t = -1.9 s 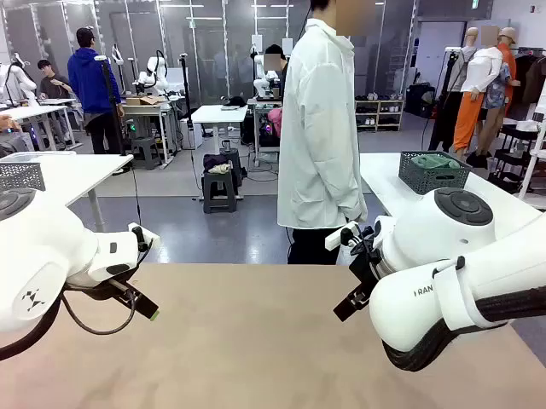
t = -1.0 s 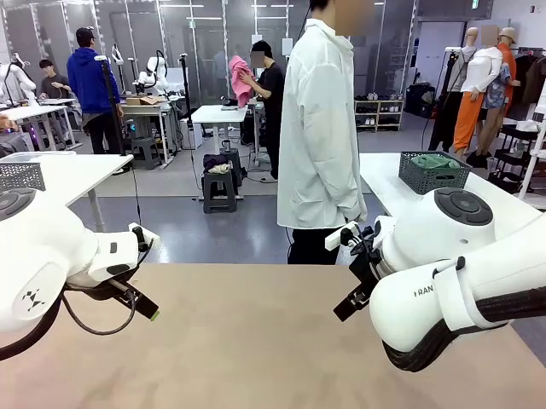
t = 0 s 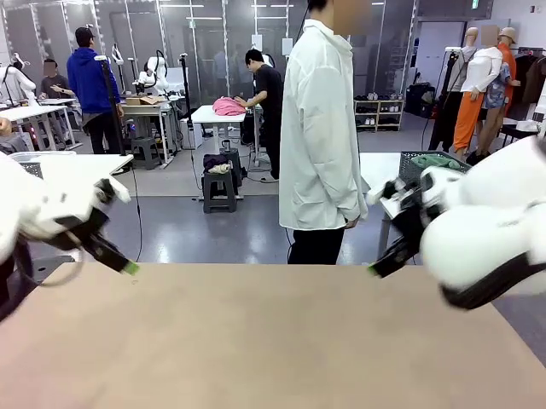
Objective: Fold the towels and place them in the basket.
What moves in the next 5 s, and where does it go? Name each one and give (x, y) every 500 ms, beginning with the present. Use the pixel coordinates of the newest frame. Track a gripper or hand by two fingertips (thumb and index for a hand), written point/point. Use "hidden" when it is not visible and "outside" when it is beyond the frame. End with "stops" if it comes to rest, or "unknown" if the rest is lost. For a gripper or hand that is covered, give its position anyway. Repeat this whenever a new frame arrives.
dark gray perforated basket: (434, 173) (434, 173) (434, 173) (434, 173) (434, 173) (434, 173) (434, 173) (424, 167) (423, 149) (434, 118) (435, 117)
green towel: (434, 164) (434, 164) (434, 164) (434, 164) (434, 164) (434, 164) (434, 164) hidden hidden (419, 126) (414, 153)
hand on the left: (356, 223)/(349, 228) (356, 222)/(349, 227) (357, 222)/(349, 226) (353, 214)/(345, 219) (374, 202)/(369, 207) (402, 187)/(399, 194) (444, 166)/(445, 175) (437, 157)/(437, 167) (436, 138)/(435, 149) (440, 112)/(443, 120) (441, 111)/(446, 119)
robot's left gripper: (133, 270)/(114, 250) (40, 200)/(37, 183) outside outside outside/(1, 155) outside outside outside outside stops
robot's right gripper: (398, 246)/(374, 270) (485, 191)/(475, 219) outside outside outside outside outside outside outside stops

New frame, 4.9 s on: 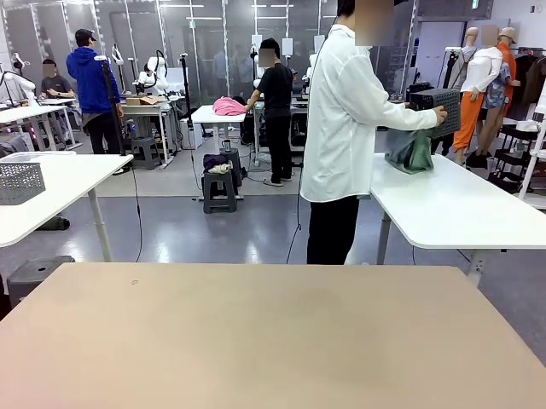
cream towel: hidden hidden hidden hidden hidden (404, 153) (404, 153) (403, 153) (390, 160) (361, 177) (333, 194)
dark gray perforated basket: (435, 112) (433, 136) (432, 159) (457, 185) (494, 202) (507, 205) stops
green towel: (414, 153) hidden hidden (412, 165) stops
blue-gray towel: (398, 147) hidden hidden (384, 158) hidden (384, 156) stops
hand on the left: (441, 107)/(446, 114) (440, 128)/(445, 136) (438, 149)/(444, 158) (432, 181)/(432, 191) (364, 217)/(358, 224) (338, 230)/(329, 237) (361, 226)/(352, 233) (367, 224)/(358, 231) (352, 217)/(345, 224) (338, 190)/(335, 198) (324, 163)/(325, 172)
hand on the right: (407, 104)/(412, 105) (407, 120)/(412, 120) (407, 137)/(413, 135) (430, 161)/(439, 157) (462, 177)/(471, 172) (441, 182)/(452, 177) (406, 166)/(415, 162) (390, 149)/(397, 146) (377, 150)/(383, 149) (349, 150)/(354, 152) (321, 150)/(325, 156)

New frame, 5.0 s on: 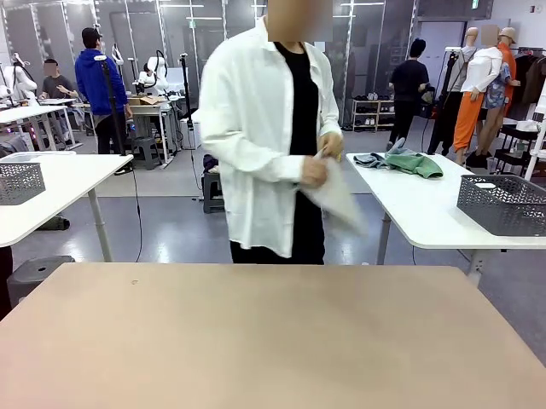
cream towel: (333, 194) (300, 209) (267, 223) (240, 264) (240, 347) (242, 337) stops
hand on the left: (324, 163)/(325, 172) (268, 152)/(265, 163) (212, 142)/(205, 153) (171, 172)/(163, 184) (187, 286)/(185, 297) (194, 277)/(192, 289) (212, 267)/(205, 280) (241, 261)/(235, 271) (270, 255)/(264, 263) (312, 230)/(305, 238) (339, 215)/(331, 223)
hand on the right: (321, 150)/(325, 156) (324, 147)/(329, 153) (327, 143)/(332, 150) (325, 178)/(329, 186) (310, 289)/(310, 299) (309, 279)/(314, 289) (315, 261)/(325, 269) (325, 237)/(334, 244) (336, 213)/(344, 218) outside outside
robot's left gripper: outside outside outside outside outside outside outside (27, 123)/(50, 105) (64, 202)/(89, 182) (80, 230)/(105, 202) (80, 232)/(105, 204)
robot's right gripper: outside outside outside outside outside outside outside (453, 139)/(466, 162) (393, 199)/(390, 226) (377, 228)/(376, 259) (375, 227)/(374, 258)

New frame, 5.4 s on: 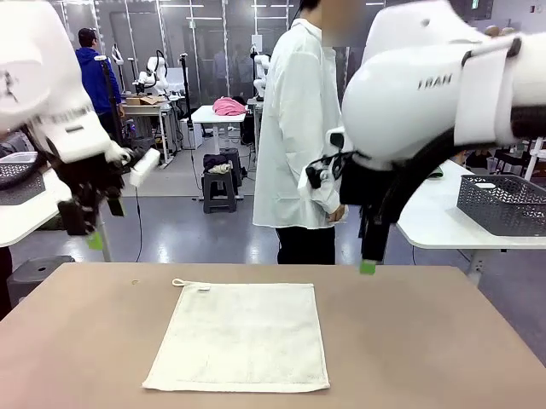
green towel: (414, 165) (414, 136) (395, 174) (393, 177) (390, 180) (387, 182) (389, 183) (414, 175) (439, 168) (434, 183) (427, 187)
hand on the left: (343, 214)/(335, 222) outside (408, 139)/(410, 148) (408, 145)/(409, 154) (405, 155)/(404, 163) (402, 164)/(399, 172) (404, 170)/(399, 178) (422, 158)/(419, 167) (440, 146)/(439, 156) (419, 178)/(415, 186) (404, 191)/(398, 199)
hand on the right: outside (409, 118)/(417, 117) (390, 134)/(397, 134) (390, 135)/(396, 136) outside outside outside outside (409, 131)/(416, 132) outside outside
robot's left gripper: (97, 246)/(120, 217) (137, 342)/(152, 304) (141, 384)/(154, 341) (141, 384)/(155, 341) (141, 392)/(155, 349) (145, 405)/(159, 362) (146, 407)/(161, 366) (146, 407)/(160, 369) (148, 402)/(159, 371) (149, 394)/(158, 372) (153, 388)/(157, 375)
robot's right gripper: (365, 240)/(366, 272) (335, 312)/(339, 354) (335, 350)/(340, 394) (335, 349)/(339, 393) (329, 357)/(337, 404) (322, 362)/(328, 407) (326, 365)/outside (325, 368)/(329, 407) (322, 371)/(324, 406) (320, 374)/(321, 402) (318, 377)/(319, 397)

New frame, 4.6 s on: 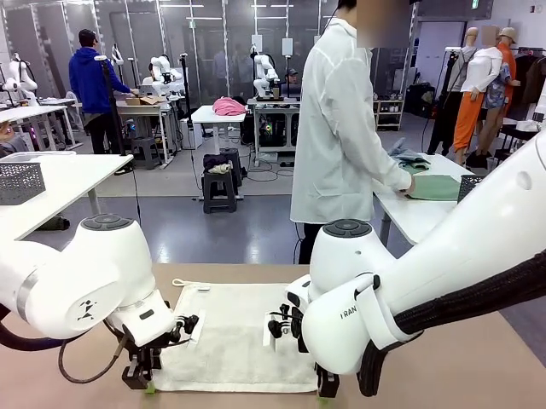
cream towel: (242, 337) (242, 337) (242, 337) (242, 337) (243, 336) (243, 336) (245, 329) (246, 320) (247, 313) (246, 311) (245, 307)
green towel: (431, 187) (426, 187) (415, 187) (413, 187) (414, 186) (415, 185) hidden hidden hidden hidden hidden
hand on the left: (413, 187)/(409, 194) (402, 193)/(396, 200) (392, 195)/(386, 202) (409, 170)/(409, 179) (426, 174)/(423, 184) (442, 178)/(437, 188) outside outside outside outside outside
robot's left gripper: (150, 392)/(157, 373) (153, 387)/(157, 376) (152, 386)/(154, 379) (154, 381)/(154, 380) (154, 381)/(155, 380) (156, 380)/(156, 379) (158, 370)/(158, 369) (161, 323)/(161, 322) (162, 318)/(163, 316) (163, 312)/(164, 311) (165, 286)/(166, 285)
robot's right gripper: (319, 376)/(321, 400) (318, 377)/(319, 397) (319, 379)/(319, 395) (318, 386)/(318, 389) (316, 388)/(316, 390) (316, 382)/(316, 384) (315, 372)/(315, 374) (321, 321)/(321, 322) (322, 312)/(322, 314) (320, 306)/(321, 308) (312, 283)/(312, 284)

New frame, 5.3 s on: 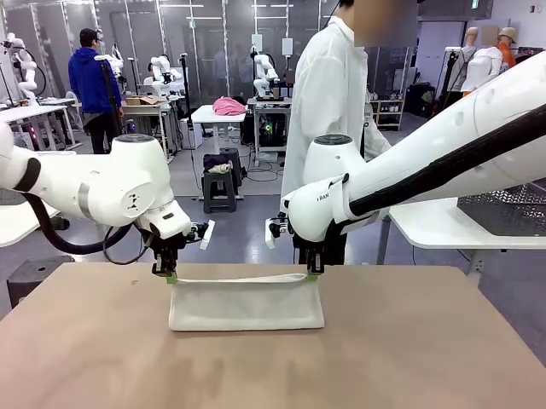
green towel: hidden hidden hidden hidden (398, 185) hidden (409, 199) (422, 206) (444, 218) stops
hand on the left: outside outside outside outside (397, 184)/(392, 191) outside (409, 195)/(407, 204) outside outside outside outside
robot's left gripper: (172, 283)/(172, 282) (177, 278)/(177, 277) (180, 283)/(182, 277) (174, 279)/(180, 260) (165, 274)/(176, 251) (142, 261)/(154, 236) (126, 252)/(138, 228) (120, 261)/(134, 237) (124, 257)/(136, 234) stops
robot's right gripper: (311, 278)/(311, 279) (312, 279)/(312, 280) (313, 278)/(313, 284) (313, 265)/(314, 283) (310, 252)/(309, 272) (320, 256)/(303, 274) (321, 256)/(305, 274) (335, 261)/(302, 272) (344, 276)/(307, 276) (344, 277)/(307, 277) (352, 297)/(315, 294)

